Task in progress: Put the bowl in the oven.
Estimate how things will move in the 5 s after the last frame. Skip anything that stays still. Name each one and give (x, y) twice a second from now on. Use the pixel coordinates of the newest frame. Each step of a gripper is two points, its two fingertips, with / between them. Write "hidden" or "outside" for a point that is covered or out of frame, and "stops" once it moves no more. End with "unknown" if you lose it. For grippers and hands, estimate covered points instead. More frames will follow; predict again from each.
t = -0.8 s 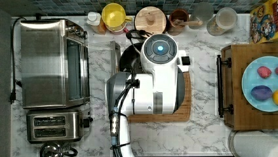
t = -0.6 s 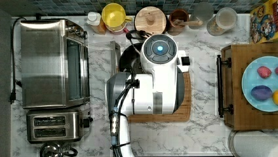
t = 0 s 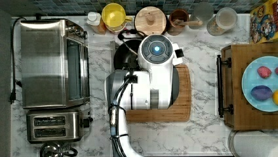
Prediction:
black bowl: (135, 59) (120, 60) (113, 63) (105, 66) (95, 69) (86, 69) (80, 70) (76, 70) (72, 70) (67, 71) (63, 71)
gripper: (152, 70)/(148, 68) (136, 70)/(133, 69) (126, 75)/(122, 75) (122, 75)/(118, 75) (116, 73)/(113, 73) (102, 76)/(98, 76) (93, 71)/(90, 70) (89, 73)/(86, 72) (84, 76)/(81, 75) (86, 72)/(76, 69) (86, 72)/(77, 66)

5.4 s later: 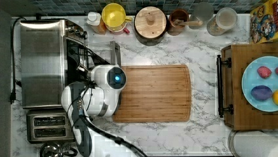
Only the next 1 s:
gripper: (91, 78)/(81, 72) (101, 71)/(91, 65) (109, 66)/(99, 59)

